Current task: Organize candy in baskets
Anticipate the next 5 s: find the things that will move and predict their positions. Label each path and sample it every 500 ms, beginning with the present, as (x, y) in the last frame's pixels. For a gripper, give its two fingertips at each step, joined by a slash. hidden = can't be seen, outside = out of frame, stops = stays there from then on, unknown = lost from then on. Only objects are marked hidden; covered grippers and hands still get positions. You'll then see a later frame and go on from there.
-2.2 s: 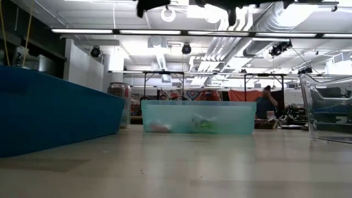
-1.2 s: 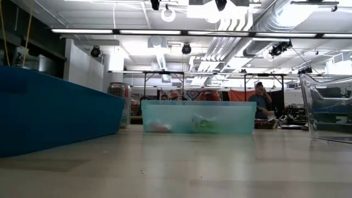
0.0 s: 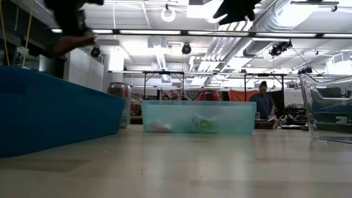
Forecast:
brown and orange candy bar: (73, 44) (88, 86) hidden hidden hidden hidden hidden hidden hidden hidden hidden
robot's left gripper: (80, 39)/(80, 39) (85, 90)/(85, 90) (82, 119)/(82, 119) (85, 115)/(81, 115) (86, 78)/(79, 69) (147, 11)/outside (139, 29)/(144, 19) (99, 100)/(109, 98) (90, 116)/(101, 115) (96, 115)/(96, 115) (95, 115)/(97, 114)
robot's right gripper: (213, 19)/(219, 24) (213, 20)/(220, 26) (213, 20)/(220, 26) (214, 22)/(221, 28) (219, 17)/(225, 23) (236, 26)/(244, 33) (236, 26)/(245, 34) (237, 28)/(246, 35) (237, 29)/(246, 36) (240, 31)/(249, 38) (240, 32)/(249, 39)

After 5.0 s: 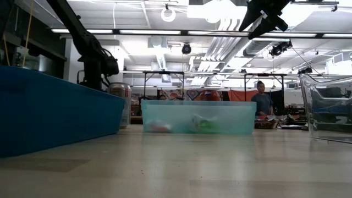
dark wrapped candy bar: hidden hidden hidden hidden (135, 49) (132, 28) (120, 12) (76, 29) (38, 43) hidden hidden
robot's left gripper: (95, 115)/(97, 114) (93, 115)/(100, 113) (89, 119)/(97, 117) (100, 117)/(101, 117) (122, 70)/(122, 70) (128, 26)/(128, 26) (113, 11)/(113, 10) (64, 31)/(64, 31) outside outside outside
robot's right gripper: (240, 32)/(249, 39) (242, 34)/(251, 41) (243, 35)/(252, 41) (244, 36)/(253, 42) (244, 36)/(253, 42) (243, 35)/(253, 42) (240, 32)/(250, 40) (241, 33)/(251, 40) (245, 37)/(253, 42) stops

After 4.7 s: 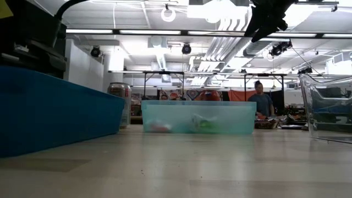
brown wrapped candy bar: (273, 124) (273, 124) (273, 124) (273, 124) (273, 124) (273, 124) (273, 124) (273, 124) (264, 101) (235, 40) (212, 2)
robot's left gripper: outside outside (23, 75)/outside (125, 30)/(130, 22) (132, 24)/(137, 17) (128, 23)/(132, 17) (124, 23)/(129, 18) (122, 26)/(127, 20) (121, 26)/(127, 20) (141, 10)/outside outside
robot's right gripper: (245, 37)/(252, 42) (245, 37)/(252, 42) (245, 37)/(252, 42) (244, 36)/(252, 41) (248, 55)/(261, 59) (264, 97)/(279, 98) (265, 113)/(279, 118) (266, 120)/(277, 124) (272, 115)/(273, 116) (225, 33)/(225, 33) outside

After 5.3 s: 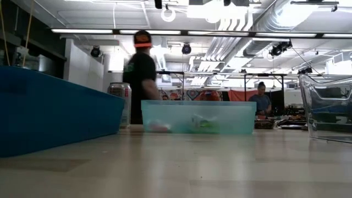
brown wrapped candy bar: hidden hidden hidden (172, 8) (107, 37) (90, 75) hidden hidden hidden hidden hidden
robot's left gripper: outside outside outside outside (116, 33)/(116, 33) (85, 84)/(84, 84) (90, 112)/(90, 112) (90, 114)/(82, 115) (103, 69)/(95, 65) (147, 17)/(151, 5) (143, 7)/outside
robot's right gripper: outside outside outside outside outside/(225, 7) (215, 7)/(223, 13) (216, 8)/(223, 15) (216, 9)/(224, 16) (218, 7)/(225, 13) (227, 21)/(237, 29) (245, 74)/(260, 77)

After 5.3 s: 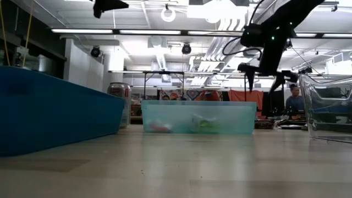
reddish candy packet: (263, 122) (263, 122) (262, 122) (256, 111) (236, 68) (216, 25) hidden hidden hidden (124, 26) (70, 27)
robot's left gripper: (129, 7)/outside (122, 12)/(124, 2) (122, 12)/(124, 3) (121, 12)/(124, 2) (119, 7)/outside (133, 4)/outside outside outside outside outside (74, 35)/(74, 35)
robot's right gripper: (251, 93)/(267, 97) (248, 108)/(260, 114) (246, 116)/(257, 121) (251, 120)/(258, 123) (255, 117)/(256, 117) (212, 37)/(212, 37) outside outside outside outside (220, 3)/(227, 11)

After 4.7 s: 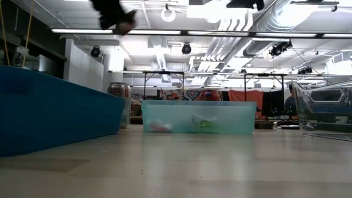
reddish candy packet: (124, 26) (34, 31) (20, 52) (4, 62) hidden hidden hidden hidden hidden hidden hidden
robot's left gripper: (130, 26)/(131, 26) (40, 31)/(40, 31) (16, 57)/(16, 57) outside outside (103, 25)/(105, 13) (85, 71)/(96, 67) (80, 93)/(91, 94) (80, 113)/(94, 112) (82, 127)/(95, 126) (82, 125)/(83, 125)
robot's right gripper: outside/(226, 6) (221, 8)/(228, 16) (222, 13)/(229, 18) (224, 16)/(230, 21) (224, 16)/(230, 21) (222, 11)/(229, 20) (224, 17)/(233, 28) (227, 28)/(238, 37) (229, 37)/(240, 45) (226, 50)/(238, 56) (226, 49)/(237, 56)

